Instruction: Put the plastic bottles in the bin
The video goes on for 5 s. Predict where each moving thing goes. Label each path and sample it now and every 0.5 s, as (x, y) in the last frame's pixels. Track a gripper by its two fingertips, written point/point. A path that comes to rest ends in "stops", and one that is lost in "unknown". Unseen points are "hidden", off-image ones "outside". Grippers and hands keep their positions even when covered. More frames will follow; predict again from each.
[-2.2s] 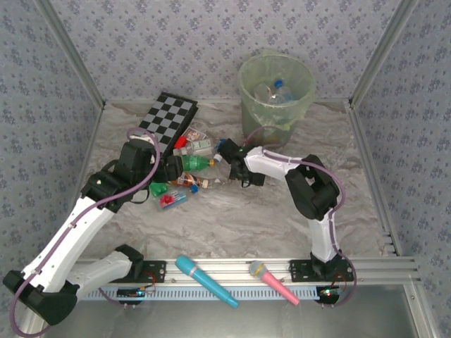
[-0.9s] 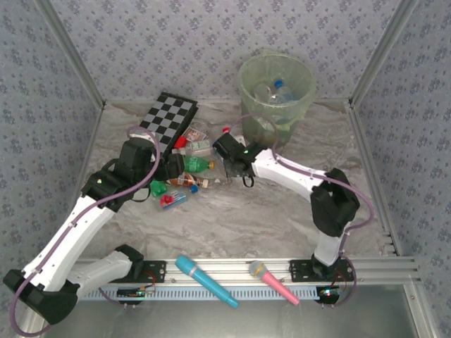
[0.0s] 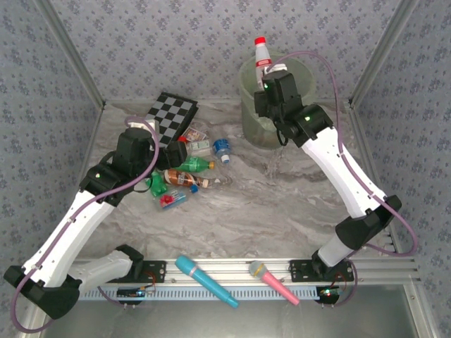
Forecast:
clear bottle with red cap: (264, 64) (287, 48) (281, 69) (276, 90) stops
square bottle with blue cap and red flower label: (176, 197) (176, 197) (176, 197) (176, 197) (176, 197) (176, 197) (176, 197) (176, 198) (179, 204) (181, 205) (183, 204)
robot's left gripper: (152, 150)/(179, 146) (152, 149)/(179, 145) (151, 149)/(179, 145) (151, 148)/(179, 145) (148, 154)/(176, 149) (141, 191)/(165, 181) (146, 194)/(167, 182) (155, 195)/(175, 184) (168, 203)/(189, 195) (168, 214)/(192, 215) (169, 215)/(186, 217)
robot's right gripper: (262, 96)/(277, 95) (281, 79)/(296, 79) (290, 74)/(306, 75) (285, 74)/(314, 75) (267, 77)/(297, 75) (238, 99)/(267, 93) (229, 106)/(258, 100) (229, 108)/(258, 102) (229, 108)/(258, 103) (230, 112)/(259, 107) (230, 112)/(259, 107)

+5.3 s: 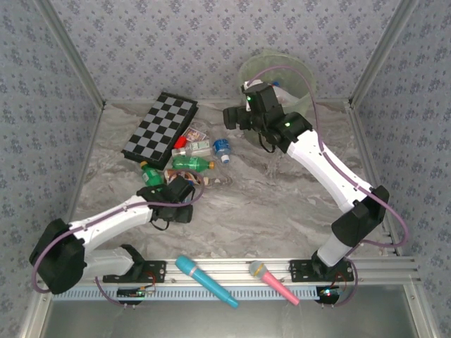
square bottle with blue cap and red flower label: (184, 204) (190, 185) (196, 166) (202, 150) (214, 138) (253, 101) (272, 82) (266, 90) (268, 97) (271, 99) (274, 99)
robot's left gripper: (170, 212)/(185, 214) (180, 178)/(195, 180) (187, 163)/(202, 166) (188, 162)/(204, 166) (181, 158)/(208, 163) (172, 153)/(200, 155) (172, 153)/(200, 155) (170, 153)/(198, 154) (168, 153)/(195, 154) stops
robot's right gripper: (231, 113)/(259, 109) (227, 106)/(244, 107) (205, 122)/(216, 124) (198, 129)/(204, 130) (217, 112)/(222, 114) (278, 64)/(284, 66) (285, 50)/(293, 52) (258, 70)/(266, 70) (262, 85)/(270, 84) (255, 97)/(277, 96) (258, 79)/(285, 79)

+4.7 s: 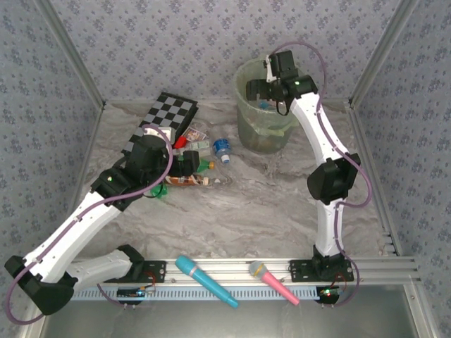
brown coffee bottle: (186, 180) (186, 180) (186, 180) (186, 180) (194, 181) (202, 184) (209, 190) (216, 195) (221, 190) (223, 172) (225, 153)
robot's left gripper: (165, 154)/(193, 155) (161, 158)/(187, 154) (156, 171)/(179, 161) (158, 176)/(180, 167) (168, 176)/(189, 168) (184, 190)/(206, 182) (181, 193)/(205, 189) (197, 194)/(217, 198) (205, 201)/(222, 206) (207, 193)/(222, 197) (209, 166)/(225, 170)
robot's right gripper: (253, 91)/(278, 90) (259, 77)/(288, 76) (247, 101)/(275, 97) (238, 116)/(263, 112) (227, 154)/(249, 149) (229, 176)/(246, 176) (234, 171)/(250, 172) (237, 167)/(254, 167) (238, 166)/(256, 167) (248, 150)/(265, 153) (238, 127)/(248, 132)

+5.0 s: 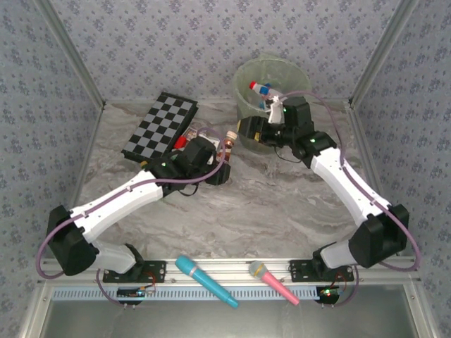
brown coffee bottle: (225, 153) (224, 156) (224, 156) (224, 156) (233, 144) (254, 115) (275, 86) (282, 75) (279, 75) (274, 72) (272, 72)
robot's left gripper: (209, 166)/(225, 170) (207, 167)/(223, 171) (208, 167)/(223, 172) (208, 167)/(224, 171) (208, 165)/(225, 170) (196, 152)/(224, 158) (189, 148)/(217, 150) (188, 143)/(216, 144) (184, 142)/(213, 142) (185, 143)/(213, 142) (179, 149)/(207, 147)
robot's right gripper: (238, 127)/(249, 132) (225, 130)/(234, 134) (229, 133)/(239, 138) (226, 137)/(234, 141) (226, 135)/(231, 138) (250, 96)/(255, 99) (291, 51)/(299, 54) (301, 48)/(311, 50) (278, 57)/(290, 56) (265, 59)/(283, 55) (272, 46)/(292, 47)

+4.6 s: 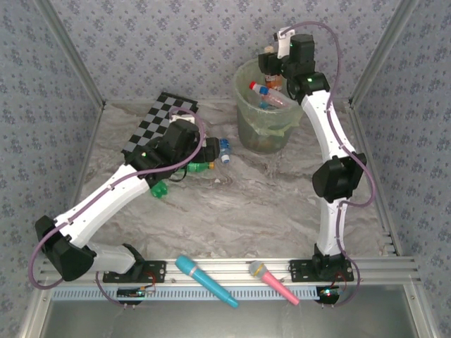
brown coffee bottle: (273, 72) (272, 72) (269, 73) (264, 78) (260, 80) (259, 83) stops
robot's left gripper: (184, 145)/(212, 144) (178, 149)/(206, 147) (175, 150)/(203, 148) (175, 151)/(203, 149) (172, 154)/(200, 150) (172, 154)/(200, 150) (154, 166)/(179, 154) (139, 197)/(158, 181) (145, 195)/(162, 181) (147, 193)/(160, 183) (145, 191)/(156, 183)
robot's right gripper: (264, 56)/(282, 53) (273, 49)/(292, 51) (256, 61)/(272, 62) (242, 69)/(257, 69) (242, 60)/(258, 60) (234, 70)/(248, 71) (238, 63)/(257, 63) (249, 73)/(272, 73) (255, 88)/(279, 88) (251, 93)/(275, 91) (248, 94)/(272, 92)

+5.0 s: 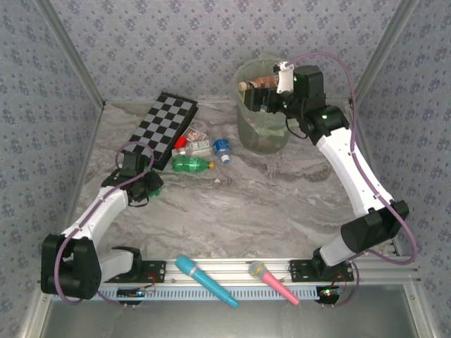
square bottle with blue cap and red flower label: (272, 100) hidden hidden hidden hidden hidden (272, 100) (270, 100) (268, 101) (259, 101) (259, 101)
green bottle with yellow cap: (151, 180) (179, 157) (208, 134) (221, 124) (226, 120) (251, 104) (292, 78) (294, 78) (290, 84) (294, 82) (295, 82)
robot's left gripper: (145, 191)/(156, 183) (155, 165)/(168, 160) (195, 141)/(210, 143) (205, 137)/(220, 141) (205, 137)/(222, 142) (199, 132)/(227, 138) (196, 132)/(225, 138) (191, 130)/(220, 135) (188, 130)/(218, 135) (185, 132)/(215, 135) (184, 133)/(213, 136)
robot's right gripper: (248, 94)/(272, 92) (243, 95)/(265, 94) (229, 92)/(240, 93) (222, 101)/(231, 104) (223, 103)/(227, 105) (264, 77)/(269, 80) (302, 55)/(310, 56) (295, 57)/(302, 56) (273, 65)/(296, 58) (285, 61)/(311, 59) (288, 58)/(309, 63)

